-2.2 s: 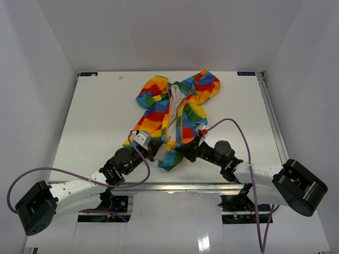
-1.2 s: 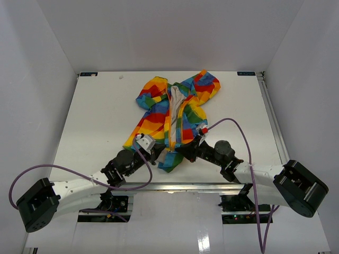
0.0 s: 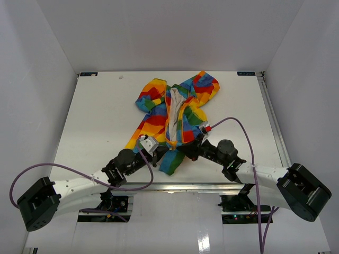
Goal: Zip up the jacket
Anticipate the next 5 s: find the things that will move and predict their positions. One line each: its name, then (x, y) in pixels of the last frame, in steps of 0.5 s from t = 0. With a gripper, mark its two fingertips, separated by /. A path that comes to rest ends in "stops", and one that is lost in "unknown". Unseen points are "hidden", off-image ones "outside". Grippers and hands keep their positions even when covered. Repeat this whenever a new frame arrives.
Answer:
rainbow striped jacket: (174, 118) (174, 119) (174, 121) (174, 123) (174, 124) (174, 125) (174, 126) stops
robot's left gripper: (169, 148)/(169, 148) (169, 150)/(169, 150) (171, 152)/(171, 152) (170, 152)/(170, 152) (167, 150)/(167, 150) (168, 154)/(168, 154) (169, 156)/(169, 156) (170, 157)/(170, 157) (171, 158)/(171, 158) (172, 162)/(172, 162) (168, 155)/(168, 155)
robot's right gripper: (177, 147)/(177, 147) (178, 149)/(178, 149) (178, 153)/(178, 153) (178, 154)/(178, 154) (178, 157)/(178, 157) (179, 156)/(179, 156) stops

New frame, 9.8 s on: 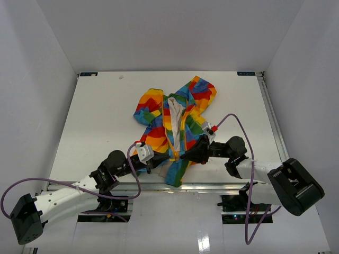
robot's left gripper: (169, 156)/(169, 156) (171, 158)/(171, 158) (171, 160)/(171, 160) (172, 163)/(172, 163) (172, 161)/(173, 164) (172, 158)/(174, 163) (167, 150)/(169, 158) (161, 150)/(166, 155) (165, 154)/(170, 157) (168, 157)/(171, 160) (167, 158)/(171, 161)

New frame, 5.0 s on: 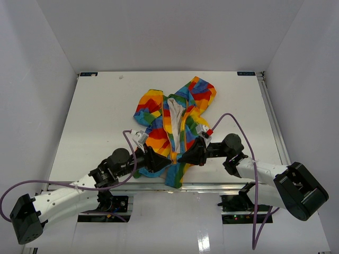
robot's left gripper: (167, 158)/(171, 161) (168, 160)/(171, 162) (169, 161)/(169, 162) (171, 165)/(172, 165) (174, 167)/(174, 168) (176, 169)/(176, 170) (177, 169)/(177, 169) (170, 160)/(173, 164) (162, 158)/(168, 163) (161, 152)/(166, 156) (162, 153)/(167, 157)
robot's right gripper: (177, 160)/(177, 160) (177, 160)/(177, 160) (177, 160)/(177, 160) (177, 160)/(177, 160) (175, 158)/(175, 158) (176, 159)/(176, 159) (175, 158)/(175, 158) (175, 158)/(175, 158) (175, 157)/(175, 157) (173, 152)/(173, 152) (172, 150)/(172, 150)

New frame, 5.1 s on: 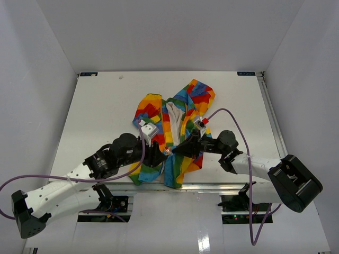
robot's left gripper: (161, 152)/(167, 157) (162, 153)/(168, 158) (160, 154)/(166, 157) (165, 158)/(169, 158) (168, 156)/(169, 156) (169, 158)/(169, 158) (173, 164)/(174, 164) (173, 164)/(173, 164) (174, 165)/(175, 165) stops

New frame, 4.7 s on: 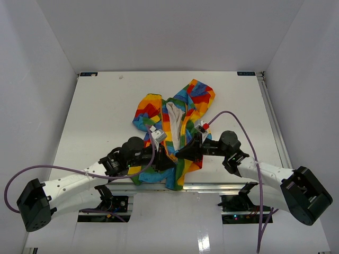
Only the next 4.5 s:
robot's right gripper: (175, 154)/(175, 154) (175, 155)/(175, 155) (176, 156)/(177, 151) (183, 151)/(185, 141) (176, 166)/(178, 156) (171, 171)/(172, 163) (172, 168)/(173, 161) (170, 167)/(172, 160) (170, 165)/(171, 160) (169, 163)/(170, 161)

